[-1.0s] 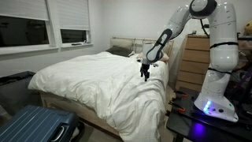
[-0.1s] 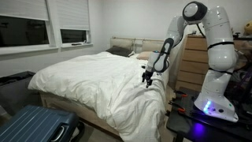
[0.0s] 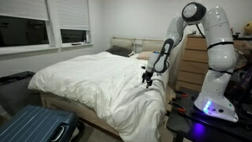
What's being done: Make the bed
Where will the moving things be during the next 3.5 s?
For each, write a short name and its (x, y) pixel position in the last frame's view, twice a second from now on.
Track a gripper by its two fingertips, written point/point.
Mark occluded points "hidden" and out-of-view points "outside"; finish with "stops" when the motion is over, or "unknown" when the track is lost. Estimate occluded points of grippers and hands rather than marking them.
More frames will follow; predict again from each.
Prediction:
gripper: (143, 83)/(147, 88) (142, 85)/(146, 90) (140, 87)/(144, 93) (139, 89)/(142, 93) (141, 89)/(141, 90) (148, 88)/(148, 88) (156, 84)/(156, 84) (157, 81)/(157, 81)

